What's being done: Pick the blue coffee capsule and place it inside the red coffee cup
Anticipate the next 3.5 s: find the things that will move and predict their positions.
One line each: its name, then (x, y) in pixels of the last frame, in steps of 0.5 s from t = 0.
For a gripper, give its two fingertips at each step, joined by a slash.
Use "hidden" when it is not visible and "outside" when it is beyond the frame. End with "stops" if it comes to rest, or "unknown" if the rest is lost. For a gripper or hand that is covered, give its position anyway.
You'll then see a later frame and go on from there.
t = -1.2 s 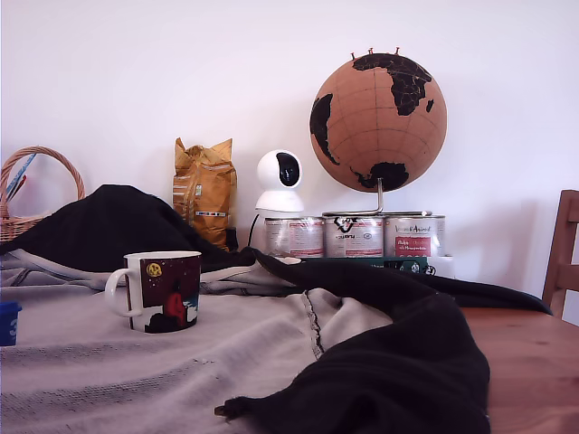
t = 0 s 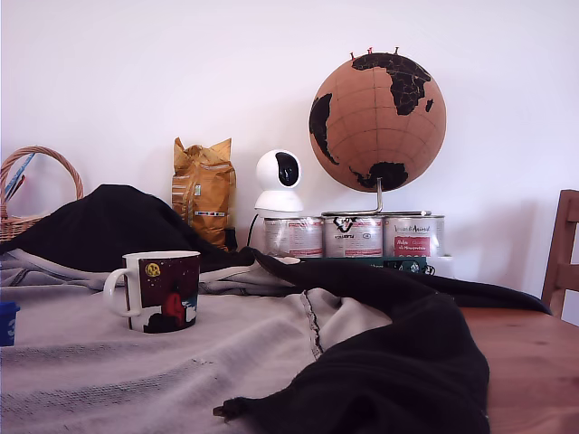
blue coffee capsule: (3, 324) (3, 324) (3, 324) (23, 300) (74, 242) (122, 197) (150, 203) hidden
gripper: outside outside outside/(11, 332) outside/(35, 342) (47, 250)/(70, 243) (145, 186)/(162, 177) (159, 201)/(179, 195) (155, 199)/(180, 192)

